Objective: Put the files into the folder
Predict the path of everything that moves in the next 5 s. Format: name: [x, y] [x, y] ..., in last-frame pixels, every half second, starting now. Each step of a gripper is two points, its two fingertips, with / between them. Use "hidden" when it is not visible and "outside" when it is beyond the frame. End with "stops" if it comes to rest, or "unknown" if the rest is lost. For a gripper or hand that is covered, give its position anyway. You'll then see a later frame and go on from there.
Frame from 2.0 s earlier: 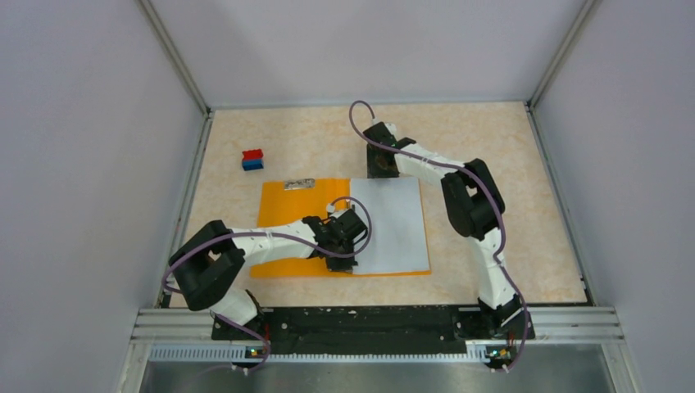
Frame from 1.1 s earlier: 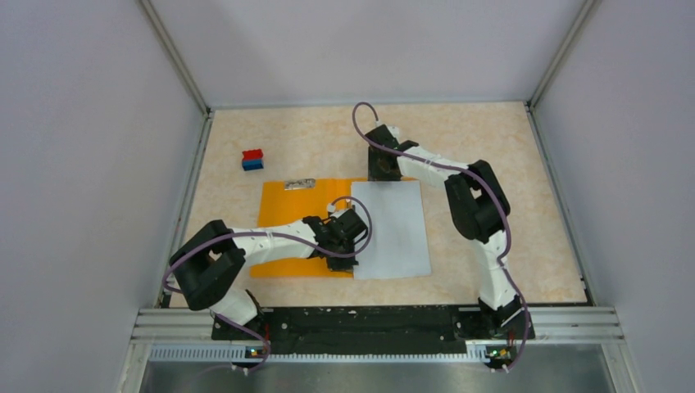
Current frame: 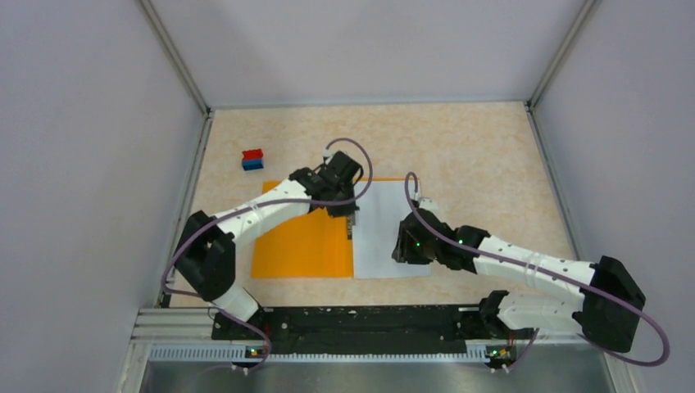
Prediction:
robot's left gripper: [352, 214]/[352, 214] [373, 179]/[373, 179] [375, 172]/[375, 172] [375, 176]/[375, 176] [375, 176]/[375, 176] [375, 176]/[375, 176] [376, 159]/[376, 159] [335, 188]/[335, 188] [337, 218]/[337, 218] [346, 222]/[346, 222] [346, 222]/[346, 222]
robot's right gripper: [394, 255]/[404, 255] [384, 279]/[393, 279] [382, 280]/[390, 280] [381, 279]/[388, 279] [377, 272]/[385, 272] [377, 271]/[386, 272] [375, 253]/[392, 254] [409, 213]/[435, 222] [405, 214]/[432, 222] [401, 213]/[428, 221] [398, 214]/[425, 221]

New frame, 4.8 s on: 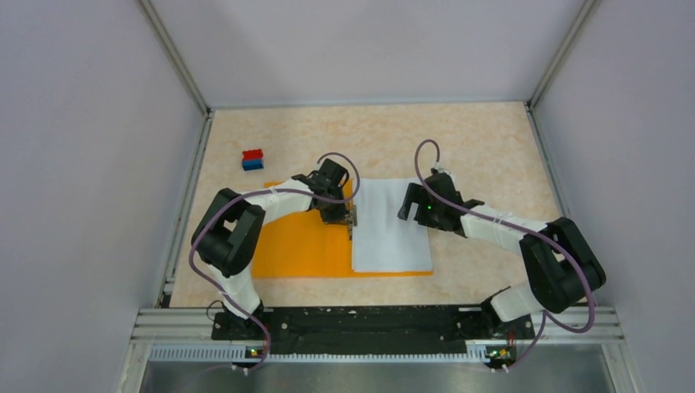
robot's right gripper: [398, 214]/[425, 221] [387, 216]/[415, 221] [390, 210]/[418, 216] [400, 187]/[427, 194] [397, 179]/[424, 185] [395, 178]/[422, 185] [395, 182]/[422, 187] [394, 185]/[422, 189] [394, 186]/[422, 190] [390, 190]/[418, 193] [394, 179]/[422, 184]

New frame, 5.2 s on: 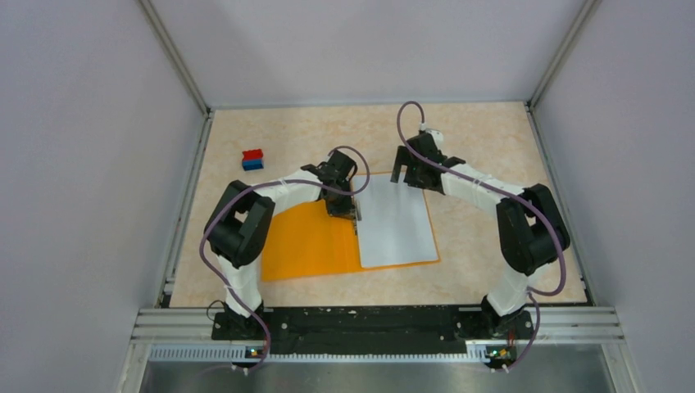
robot's left gripper: [350, 217]/[350, 217] [351, 211]/[351, 211] [348, 202]/[348, 202] [358, 203]/[358, 203] [361, 203]/[361, 203] [358, 185]/[358, 185] [364, 192]/[366, 192] [367, 194]/[370, 194] [369, 194]/[371, 193] [372, 203]/[374, 202] [371, 215]/[374, 215]
robot's right gripper: [396, 177]/[424, 183] [387, 189]/[405, 191] [372, 202]/[384, 203] [374, 205]/[386, 206] [385, 203]/[391, 203] stops

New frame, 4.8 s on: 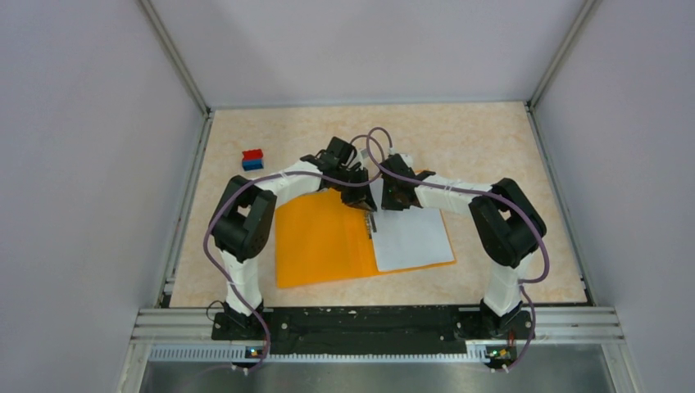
robot's left gripper: [374, 209]/[376, 209] [370, 216]/[373, 215] [375, 192]/[379, 192] [373, 202]/[376, 201] stops
robot's right gripper: [386, 206]/[386, 206] [385, 205]/[386, 205] [381, 197]/[383, 197] [376, 197]/[384, 198] [362, 214]/[370, 213] [366, 212]/[370, 212] [365, 214]/[369, 214] [363, 217]/[367, 217] [366, 223]/[369, 223] [369, 228]/[371, 228] [371, 231]/[372, 231]

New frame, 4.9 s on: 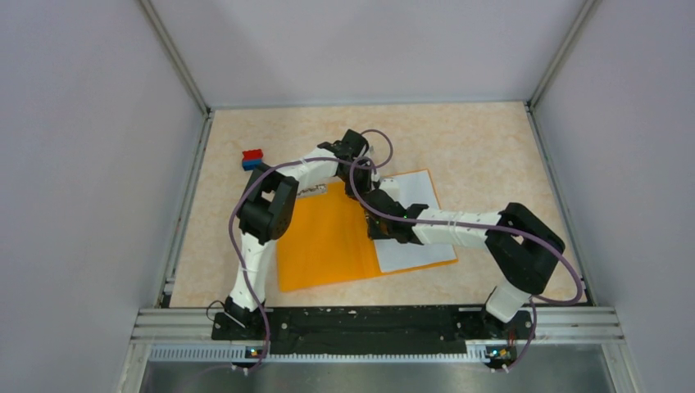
white paper sheets: [407, 219] [407, 219] [407, 219] [407, 221] [407, 222] [407, 221] [407, 221] [407, 220] [405, 219] [403, 219] [384, 229]
robot's left gripper: [371, 204]/[372, 204] [371, 204]/[372, 204] [371, 204]/[372, 204] [371, 204]/[372, 204] [371, 205]/[372, 205] [367, 180]/[376, 180] [283, 205]/[305, 195] [264, 243]/[286, 225] [274, 252]/[296, 233] [275, 231]/[296, 213] [322, 192]/[344, 184]
robot's right gripper: [370, 231]/[372, 231] [372, 232]/[373, 232] [372, 233]/[374, 233] [371, 233]/[372, 233] [367, 240]/[372, 239] [371, 233]/[377, 233] [372, 225]/[378, 224] [365, 222]/[376, 219] [365, 219]/[375, 218] [361, 217]/[371, 217] [344, 219]/[360, 220]

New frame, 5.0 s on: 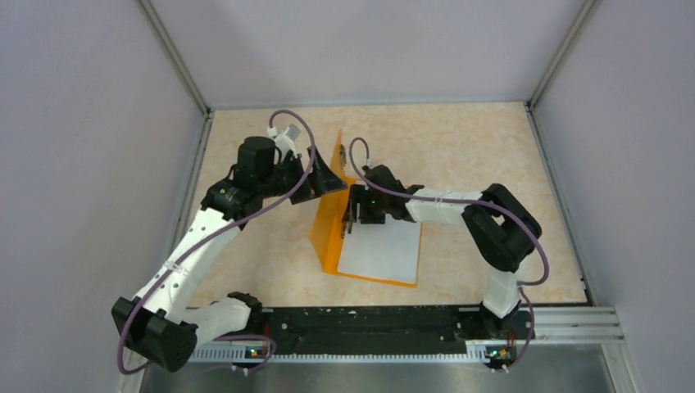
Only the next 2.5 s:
orange folder: [358, 221] [374, 226] stops
robot's left gripper: [323, 192]/[345, 184] [373, 214]/[397, 210] [354, 210]/[381, 202] [320, 241]/[345, 230] [325, 244]/[351, 234] [305, 200]/[334, 190]
robot's right gripper: [345, 219]/[361, 220] [416, 205]/[438, 216] [422, 221]/[444, 235] [398, 199]/[420, 211] [391, 192]/[413, 202] [395, 177]/[423, 185]

